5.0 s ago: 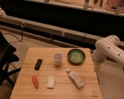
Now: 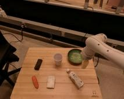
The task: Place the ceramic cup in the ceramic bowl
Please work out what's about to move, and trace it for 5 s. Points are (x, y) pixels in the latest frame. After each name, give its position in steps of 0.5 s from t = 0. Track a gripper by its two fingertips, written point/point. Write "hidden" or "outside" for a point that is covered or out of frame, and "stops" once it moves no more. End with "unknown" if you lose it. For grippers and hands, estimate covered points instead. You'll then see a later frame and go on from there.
robot's right gripper: (81, 68)/(80, 55) (78, 67)/(77, 55) (74, 67)/(74, 54) (70, 66)/(71, 54) (68, 66)/(68, 53) (66, 66)/(67, 54) (65, 65)/(66, 53) (64, 65)/(65, 53) (63, 65)/(64, 53) (62, 64)/(64, 53) (61, 64)/(64, 53)

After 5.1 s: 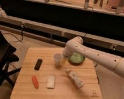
pale translucent cup: (58, 59) (59, 58) (59, 58) (60, 57) (60, 56) (61, 55) (61, 55) (62, 54) (63, 53) (63, 53) (64, 52)
robot's right gripper: (61, 65)/(63, 53) (59, 66)/(59, 54) (58, 67)/(58, 56) (58, 68)/(58, 57) (59, 68)/(59, 58) (59, 64)/(59, 60) (59, 63)/(59, 60) (60, 60)/(60, 58) (61, 59)/(61, 56) (62, 58)/(62, 55) (65, 56)/(65, 53)

